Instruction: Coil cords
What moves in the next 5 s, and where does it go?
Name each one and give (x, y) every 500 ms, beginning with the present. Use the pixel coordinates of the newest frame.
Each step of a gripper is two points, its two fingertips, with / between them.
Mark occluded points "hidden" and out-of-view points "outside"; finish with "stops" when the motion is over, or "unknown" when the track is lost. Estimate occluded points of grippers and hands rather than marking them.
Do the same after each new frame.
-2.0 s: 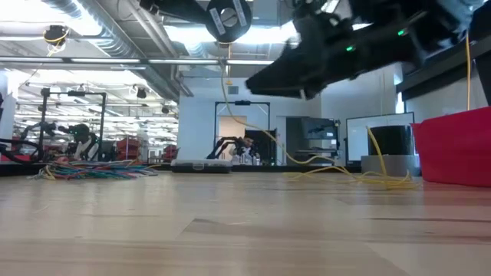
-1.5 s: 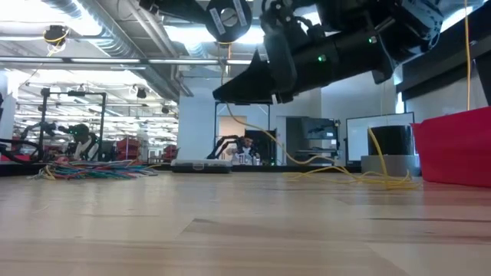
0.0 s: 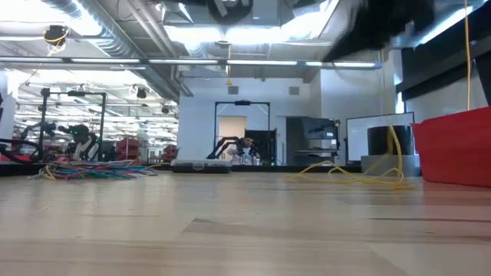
black spool: (230, 5) (238, 11) (236, 14) (236, 14) (236, 15) (235, 15) (232, 19) (230, 24) (227, 29) (228, 40) (229, 50)
yellow cord: (361, 159) (349, 161) (331, 163) (325, 162) (322, 161) (322, 162) (330, 161) (339, 160) (347, 159) (351, 161) (356, 162)
robot's left gripper: (210, 3)/(210, 3) (220, 11)/(220, 11) (218, 17)/(218, 17) (218, 17)/(218, 17) (218, 17)/(218, 17) (218, 17)/(218, 17) (218, 17)/(218, 17) (218, 17)/(218, 17) (208, 28)/(208, 28) outside (224, 40)/(224, 40)
robot's right gripper: (322, 59)/(321, 59) (271, 92)/(271, 92) (279, 88)/(278, 90) (220, 99)/(224, 100) (212, 96)/(215, 99) (205, 85)/(208, 90) (205, 112)/(209, 113) (204, 71)/(204, 71) (279, 0)/(279, 0) (289, 83)/(289, 83) outside

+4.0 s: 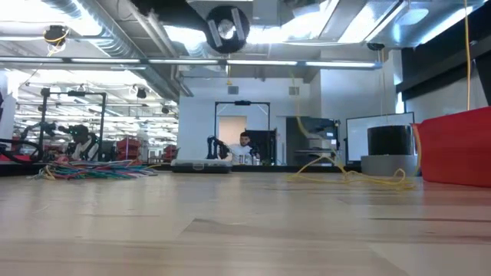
black spool: (227, 29) (228, 40) (229, 50) (226, 48) (220, 25) (227, 19) (234, 15) (238, 8) (239, 28) (233, 22) hidden
yellow cord: (347, 159) (351, 161) (356, 162) (357, 160) (352, 153) (350, 158) (349, 165) (350, 166) (357, 166) (373, 166) (369, 168)
robot's left gripper: (208, 28)/(208, 28) outside (224, 40)/(224, 40) (208, 42)/(208, 42) (202, 17)/(202, 17) (205, 11)/(205, 11) (215, 7)/(215, 7) (218, 2)/(218, 2) (221, 25)/(221, 25) (210, 31)/(210, 31) outside
robot's right gripper: (279, 0)/(279, 0) (289, 83)/(289, 83) outside outside (345, 68)/(345, 68) (343, 67)/(338, 71) (262, 56)/(264, 60) (257, 63)/(257, 64) (231, 12)/(231, 13) outside (277, 76)/(277, 76)

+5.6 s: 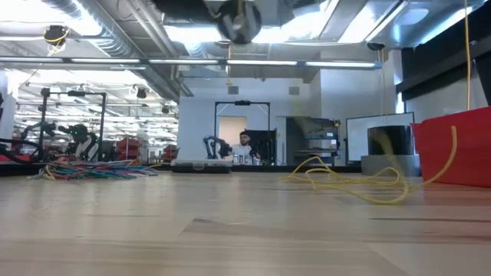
black spool: (239, 21) (214, 36) hidden (227, 21) (213, 42) (216, 27) (239, 2) (222, 17) (208, 59) (200, 100) (216, 138)
yellow cord: (376, 167) (387, 166) (387, 167) (391, 166) (399, 156) (399, 164) (391, 167) (385, 169) (395, 167) (400, 165) (385, 166)
robot's left gripper: (221, 18)/(221, 18) (198, 27)/(198, 27) outside (214, 3)/(214, 3) (196, 36)/(196, 36) (195, 25)/(195, 25) outside (206, 10)/(206, 10) (176, 60)/(176, 60) (194, 86)/(194, 86) (210, 147)/(210, 147)
robot's right gripper: outside outside (348, 93)/(348, 93) outside outside outside (365, 91)/(365, 91) (317, 15)/(317, 15) outside (395, 20)/(395, 20) (391, 84)/(391, 84)

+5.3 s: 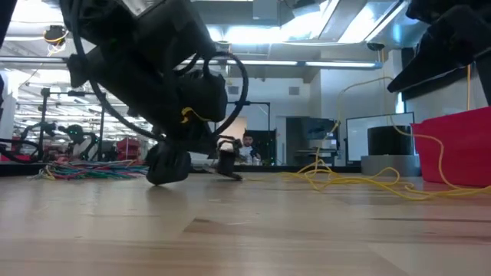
black spool: (226, 161) (224, 167) (220, 171) stops
yellow cord: (376, 167) (374, 176) (372, 181) stops
robot's left gripper: (213, 148)/(213, 152) (203, 128)/(199, 138) (199, 49)/(195, 47) (157, 62)/(156, 54) (150, 63)/(147, 57) (129, 72)/(124, 65) (127, 66)/(122, 60) stops
robot's right gripper: (390, 90)/(390, 90) (394, 90)/(391, 90) (380, 62)/(379, 63) (396, 31)/(395, 32) (392, 69)/(391, 70) stops

